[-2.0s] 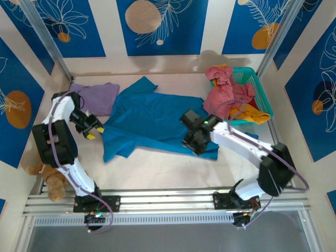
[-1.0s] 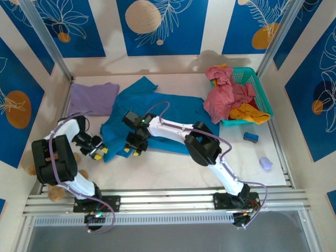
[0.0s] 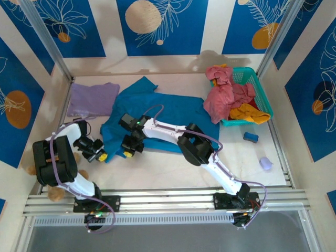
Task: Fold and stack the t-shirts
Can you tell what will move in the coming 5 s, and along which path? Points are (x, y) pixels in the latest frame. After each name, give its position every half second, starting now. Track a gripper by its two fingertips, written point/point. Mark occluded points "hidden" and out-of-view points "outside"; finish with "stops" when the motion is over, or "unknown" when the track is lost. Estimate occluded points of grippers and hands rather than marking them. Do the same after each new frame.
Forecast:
robot's left gripper: (105, 158)/(105, 158) (103, 152)/(103, 152) (103, 125)/(103, 125) (112, 106)/(112, 106) (118, 105)/(118, 105) (116, 97)/(121, 93) (113, 125)/(121, 119) (112, 137)/(123, 129) (106, 150)/(119, 142) (108, 117)/(116, 114) (117, 111)/(124, 110)
robot's right gripper: (127, 155)/(128, 155) (129, 150)/(129, 150) (133, 131)/(133, 131) (139, 119)/(139, 120) (141, 113)/(141, 113) (157, 103)/(164, 111) (161, 127)/(170, 132) (168, 148)/(177, 152) (174, 154)/(183, 159) (164, 137)/(173, 141) (167, 136)/(176, 140)

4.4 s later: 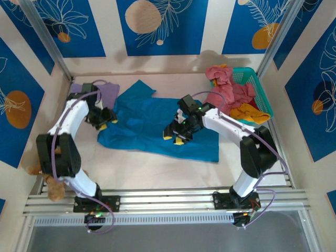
teal blue t-shirt: (158, 124) (158, 124) (158, 124) (158, 124) (158, 124) (159, 124) (159, 124) (159, 125) (159, 132) (159, 137) (159, 137)
robot's left gripper: (107, 127)/(115, 122) (115, 110)/(122, 108) (118, 113)/(124, 112) (121, 114)/(121, 114) (123, 112)/(123, 112) (123, 108)/(123, 108) (113, 111)/(123, 109) (116, 140)/(127, 137) (115, 151)/(127, 147) (113, 149)/(126, 144) (128, 104)/(137, 103)
robot's right gripper: (166, 139)/(174, 142) (167, 136)/(175, 140) (168, 136)/(176, 140) (169, 135)/(177, 139) (169, 135)/(177, 139) (170, 136)/(178, 140) (172, 141)/(180, 145) (173, 146)/(181, 150) (178, 157)/(186, 161) (181, 152)/(190, 156) (191, 125)/(200, 128)

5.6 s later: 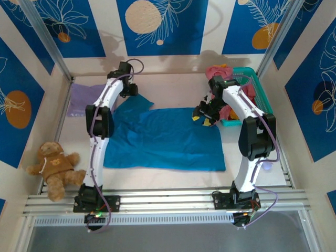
teal blue t-shirt: (159, 137) (159, 137) (160, 137) (160, 137) (159, 137) (159, 137) (159, 137) (159, 139) (159, 142) (160, 145) (160, 147)
robot's left gripper: (128, 94)/(135, 94) (128, 97)/(135, 97) (132, 98)/(132, 98) (134, 93)/(134, 93) (134, 91)/(134, 91) (134, 94)/(134, 94) (130, 93)/(130, 93) (122, 97)/(122, 97) (117, 105)/(117, 105) (113, 111)/(113, 111) (112, 128)/(112, 128)
robot's right gripper: (195, 120)/(203, 124) (195, 117)/(202, 122) (195, 117)/(203, 121) (191, 118)/(196, 118) (194, 120)/(199, 120) (197, 122)/(197, 122) (205, 122)/(205, 122) (214, 122)/(214, 122) (219, 134)/(219, 134) (223, 133)/(224, 133) (224, 140)/(225, 140)

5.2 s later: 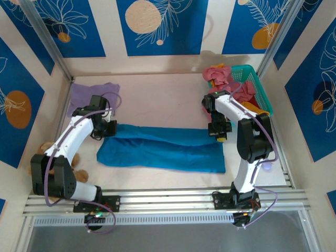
robot's left gripper: (112, 134)/(112, 134) (113, 135)/(113, 135) (112, 134)/(112, 134) (113, 137)/(113, 137) (113, 150)/(114, 150) (111, 148)/(120, 145) (126, 134)/(134, 132) (132, 138)/(135, 138) (135, 144)/(135, 144) (136, 164)/(141, 163) (118, 146)/(125, 142)
robot's right gripper: (223, 141)/(223, 141) (222, 141)/(222, 141) (224, 143)/(224, 143) (225, 152)/(225, 152) (221, 155)/(227, 154) (210, 145)/(216, 144) (191, 137)/(197, 137) (197, 138)/(203, 138) (201, 138)/(206, 139) (199, 139)/(204, 139) (188, 138)/(193, 139)

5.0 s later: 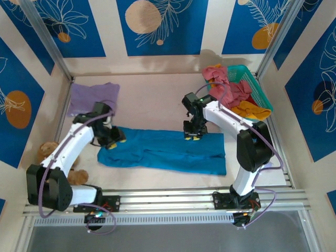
teal blue t-shirt: (162, 150) (162, 150) (162, 150) (162, 150) (162, 149) (162, 149) (162, 149) (167, 148) (169, 144) (171, 141) (174, 137)
robot's left gripper: (117, 145)/(124, 142) (106, 133)/(112, 129) (105, 130)/(110, 128) (110, 131)/(110, 131) (109, 124)/(109, 124) (106, 123)/(112, 121) (115, 136)/(122, 131) (125, 138)/(133, 133) (138, 108)/(146, 104) (133, 122)/(142, 118) (131, 122)/(140, 118)
robot's right gripper: (188, 139)/(193, 139) (173, 144)/(177, 145) (167, 144)/(172, 145) (168, 151)/(173, 152) (171, 152)/(176, 153) (170, 143)/(175, 144) (165, 134)/(170, 135) (177, 138)/(181, 140) (186, 137)/(191, 139) (187, 138)/(192, 140) (189, 141)/(194, 143)

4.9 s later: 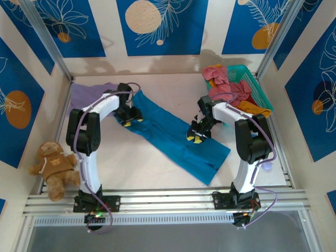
teal blue t-shirt: (173, 138) (177, 135) (180, 133) (180, 132) (179, 133) (170, 135) (169, 135) (169, 135) (168, 130) stops
robot's left gripper: (131, 124)/(140, 121) (135, 118)/(144, 114) (148, 105)/(156, 100) (152, 97)/(160, 92) (145, 93)/(154, 89) (140, 96)/(150, 92) (140, 105)/(150, 100) (145, 107)/(155, 103) (149, 97)/(159, 93) (141, 94)/(152, 90) (133, 135)/(145, 131)
robot's right gripper: (189, 140)/(193, 142) (190, 142)/(195, 144) (189, 151)/(194, 153) (175, 153)/(180, 155) (186, 147)/(195, 149) (165, 155)/(174, 158) (164, 142)/(173, 146) (172, 149)/(181, 153) (164, 151)/(173, 156) (171, 146)/(180, 150) (173, 161)/(183, 164)

